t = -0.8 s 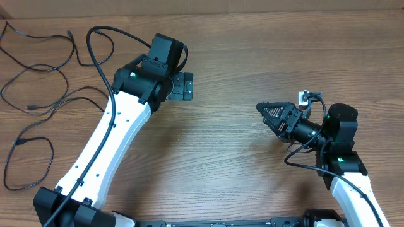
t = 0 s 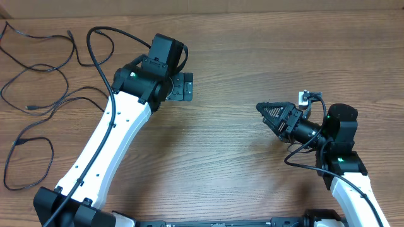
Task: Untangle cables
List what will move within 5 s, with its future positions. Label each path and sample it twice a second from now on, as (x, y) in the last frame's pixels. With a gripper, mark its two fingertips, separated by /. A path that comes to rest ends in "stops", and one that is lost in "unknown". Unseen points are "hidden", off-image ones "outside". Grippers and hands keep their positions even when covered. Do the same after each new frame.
robot's left gripper: (150, 85)/(184, 86) (149, 80)/(186, 82) (132, 55)/(175, 55) (106, 58)/(148, 59) (87, 111)/(126, 113) (98, 125)/(132, 124) (107, 134)/(140, 132) stops
robot's right gripper: (258, 107)/(264, 118) (258, 107)/(264, 118) (258, 107)/(264, 118) (258, 107)/(264, 118) (258, 107)/(264, 118) (258, 107)/(264, 118) (258, 107)/(264, 118) (258, 107)/(264, 118) (258, 107)/(264, 118) (255, 118)/(271, 128) (264, 115)/(293, 105)

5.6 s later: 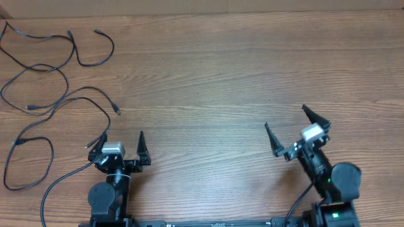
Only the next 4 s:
robot's right gripper: (267, 125)/(301, 107) (264, 138)/(294, 121) (271, 137)/(304, 122) (280, 132)/(314, 122) (290, 127)/(325, 124) stops

